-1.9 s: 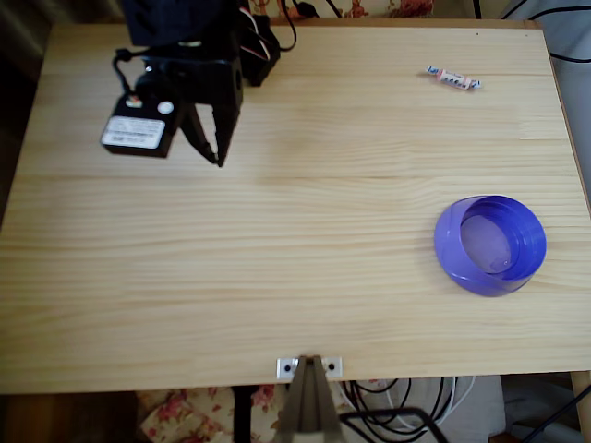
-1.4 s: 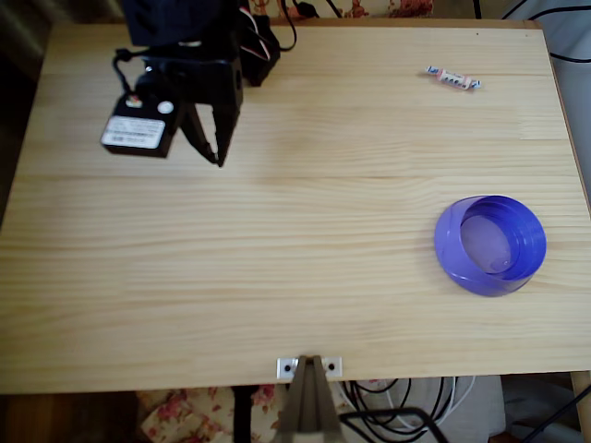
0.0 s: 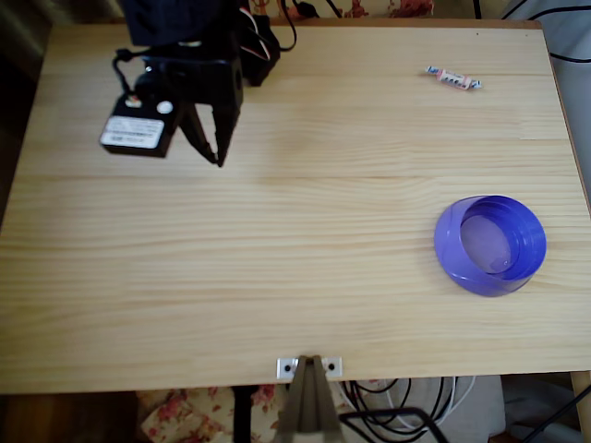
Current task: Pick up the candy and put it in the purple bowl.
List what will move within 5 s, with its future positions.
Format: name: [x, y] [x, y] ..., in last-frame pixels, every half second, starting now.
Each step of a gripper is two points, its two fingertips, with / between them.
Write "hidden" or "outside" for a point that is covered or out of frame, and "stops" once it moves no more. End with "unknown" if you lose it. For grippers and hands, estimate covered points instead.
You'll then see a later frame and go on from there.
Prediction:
gripper: [222, 164]/[222, 164] [225, 165]/[225, 165] [229, 148]/[229, 148] [284, 100]/[284, 100] [379, 51]/[379, 51] [402, 29]/[383, 51] [393, 36]/[372, 61] [394, 55]/[372, 78] [445, 39]/[425, 64] [459, 44]/[443, 69] [460, 55]/[444, 79]

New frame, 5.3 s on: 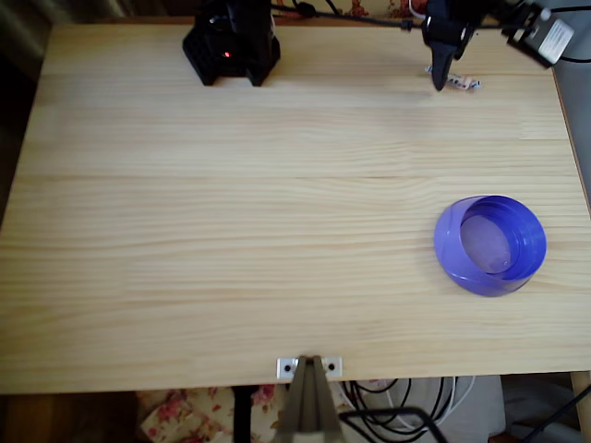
wrapped candy: [453, 78] [457, 79] [461, 80] [466, 88] [480, 135] [486, 226] [497, 242] [494, 246] [486, 248] stops
gripper: [457, 63]/[441, 86] [456, 69]/[441, 90] [459, 67]/[454, 73] [455, 81]/[450, 87] [482, 124]/[475, 130] [475, 213]/[466, 218] [495, 229]/[486, 234] [501, 227]/[488, 234] [492, 221]/[483, 226] [356, 233]/[356, 233] [220, 185]/[219, 185]

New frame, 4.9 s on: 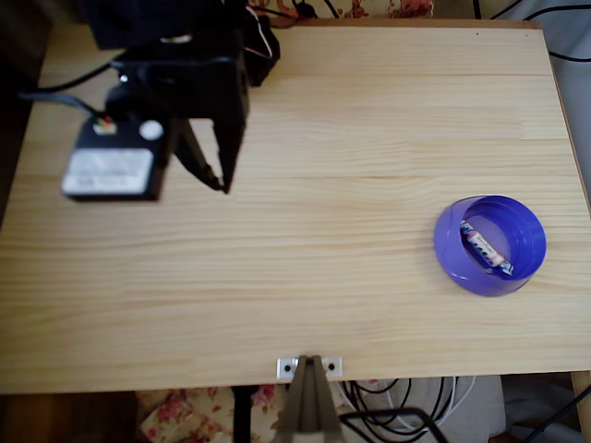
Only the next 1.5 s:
gripper: [228, 191]/[228, 191] [218, 174]/[218, 174] [223, 175]/[223, 175] [223, 175]/[223, 175]

